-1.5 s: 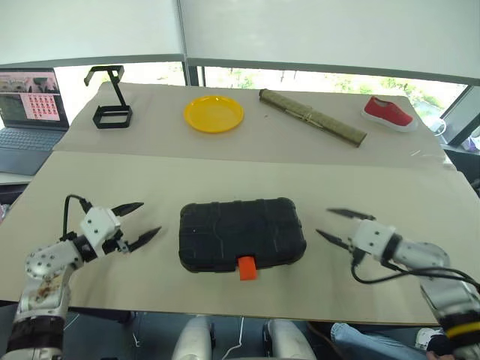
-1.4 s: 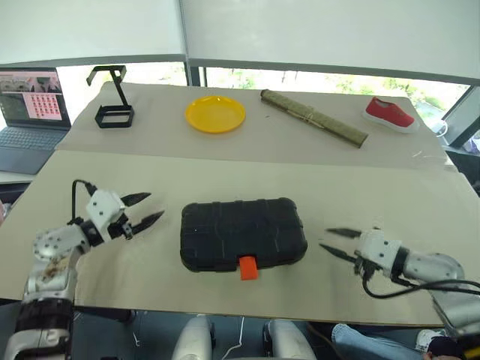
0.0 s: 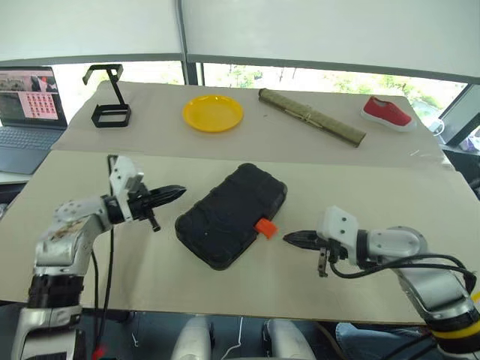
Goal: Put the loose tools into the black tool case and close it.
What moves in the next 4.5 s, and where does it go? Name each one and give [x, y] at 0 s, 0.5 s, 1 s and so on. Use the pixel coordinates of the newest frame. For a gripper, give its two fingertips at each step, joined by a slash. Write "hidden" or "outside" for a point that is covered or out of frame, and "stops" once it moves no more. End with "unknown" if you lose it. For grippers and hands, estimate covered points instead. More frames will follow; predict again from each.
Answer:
black tool case with orange latch: [231, 216] [227, 216] [225, 216] [223, 216] [222, 216] [217, 216] [213, 216] [208, 214] stops
left gripper: [185, 188]/[186, 191] [225, 203]/[226, 205] [224, 202]/[225, 205] [224, 202]/[224, 204] [222, 202]/[223, 204] [218, 203]/[219, 205] [216, 204]/[217, 206] [215, 205]/[216, 208] [186, 207]/[194, 219] [128, 218]/[150, 244]
right gripper: [283, 237]/[283, 239] [271, 234]/[271, 236] [271, 230]/[271, 232] [268, 228]/[268, 231] [257, 230]/[257, 233] [252, 228]/[252, 230] [247, 226]/[247, 229] [240, 224]/[240, 227] [260, 225]/[258, 238] [292, 218]/[289, 243]

